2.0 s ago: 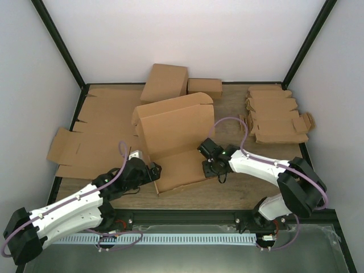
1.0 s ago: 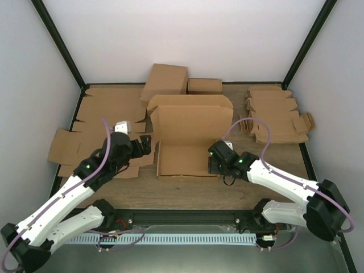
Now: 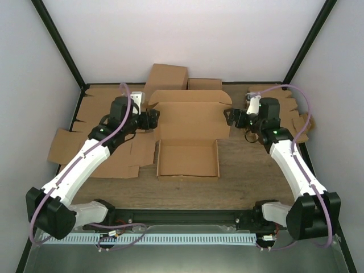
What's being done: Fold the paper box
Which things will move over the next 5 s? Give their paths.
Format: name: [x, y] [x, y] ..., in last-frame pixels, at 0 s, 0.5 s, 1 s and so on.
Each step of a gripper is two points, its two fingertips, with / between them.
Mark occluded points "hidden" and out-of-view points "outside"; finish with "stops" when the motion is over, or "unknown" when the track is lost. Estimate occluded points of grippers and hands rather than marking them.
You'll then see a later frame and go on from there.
brown cardboard mailer box: [189, 133] [189, 133] [189, 133] [190, 138] [191, 144] [192, 144] [192, 145] [192, 145] [192, 143] [191, 146] [189, 153]
robot's left gripper: [141, 112]/[159, 112] [148, 110]/[160, 112] [155, 110]/[157, 110] [157, 113]/[157, 113] [159, 124]/[159, 124] [160, 123]/[160, 123] [160, 124]/[161, 124] [161, 124]/[162, 124] [160, 133]/[162, 132] [148, 133]/[164, 133] [160, 117]/[176, 129]
robot's right gripper: [225, 111]/[242, 112] [221, 108]/[235, 106] [223, 109]/[228, 108] [221, 113]/[222, 113] [222, 123]/[222, 123] [222, 123]/[222, 123] [223, 126]/[223, 126] [223, 126]/[223, 126] [222, 131]/[222, 131] [221, 133]/[221, 133] [214, 136]/[214, 136]

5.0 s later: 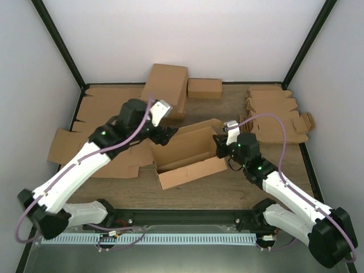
brown cardboard mailer box: [188, 154] [187, 153] [189, 157] [188, 159] [188, 160] [192, 162] stops
robot's left gripper: [162, 117]/[177, 129] [182, 130]/[183, 132] [186, 139]/[186, 139] [186, 140]/[186, 140] [187, 141]/[187, 141] [193, 148]/[193, 148] [193, 147]/[198, 154] [183, 139]/[195, 151] [161, 140]/[179, 148] [154, 162]/[167, 165] [152, 169]/[162, 170]
robot's right gripper: [214, 136]/[214, 136] [212, 136]/[213, 136] [207, 136]/[220, 133] [213, 146]/[230, 146] [209, 164]/[219, 167] [205, 162]/[210, 165] [204, 160]/[211, 164] [207, 151]/[220, 152] [212, 136]/[228, 130] [211, 137]/[222, 121] [223, 134]/[232, 118]

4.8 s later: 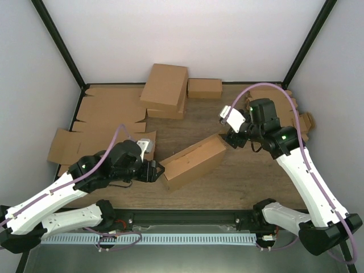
brown cardboard mailer box: [193, 162] [193, 162] [193, 162] [192, 154] [189, 144] [186, 141] [185, 140] [185, 140] [184, 140] [186, 140] [188, 140]
robot's left gripper: [153, 167]/[164, 170] [156, 170]/[161, 171] [159, 170]/[159, 170] [159, 166]/[160, 166] [154, 140]/[154, 140] [147, 134]/[162, 134] [145, 137]/[161, 137] [146, 146]/[163, 147] [151, 143]/[161, 143] [157, 134]/[166, 134] [158, 133]/[167, 133]
robot's right gripper: [220, 135]/[230, 118] [221, 135]/[228, 122] [221, 134]/[225, 126] [223, 130]/[223, 130] [220, 123]/[221, 123] [214, 124]/[217, 123] [214, 127]/[218, 126] [212, 129]/[215, 127] [212, 130]/[215, 129] [217, 133]/[220, 132] [219, 133]/[224, 132]

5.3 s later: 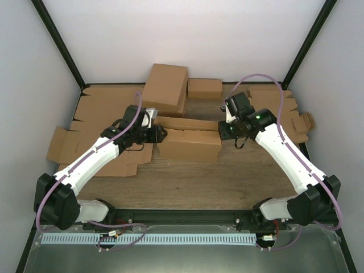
robot's left gripper: [158, 133]/[167, 133] [158, 133]/[167, 133] [157, 135]/[166, 134] [155, 136]/[167, 135] [150, 128]/[161, 128] [149, 128]/[160, 129] [153, 129]/[154, 129] [154, 132]/[154, 132] stops

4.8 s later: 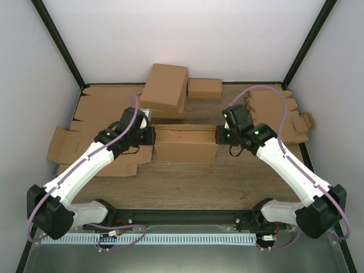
robot's right gripper: [219, 135]/[219, 135] [219, 135]/[219, 135] [219, 135]/[219, 135] [219, 135]/[219, 135] [219, 135]/[219, 135] [219, 136]/[219, 136] [219, 136]/[219, 136] [219, 136]/[219, 136] [218, 139]/[220, 139] [220, 143]/[225, 143] [221, 139]/[222, 139]

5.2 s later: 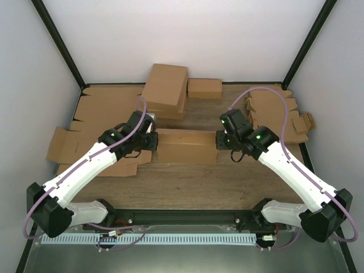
robot's left gripper: [154, 139]/[154, 139] [155, 139]/[155, 139] [149, 140]/[158, 141] [157, 124]/[158, 125] [164, 131]/[164, 131] [163, 136]/[163, 136] [163, 134]/[163, 134] [162, 138]/[162, 138] [161, 132]/[162, 132] [161, 137]/[161, 137] [145, 127]/[160, 133]
robot's right gripper: [221, 139]/[221, 139] [220, 144]/[220, 144] [217, 145]/[225, 145] [213, 129]/[213, 129] [209, 131]/[209, 131] [208, 140]/[208, 140] [208, 133]/[208, 133] [207, 137]/[207, 137] [209, 132]/[209, 132] [209, 136]/[210, 136] [214, 136]/[224, 137]

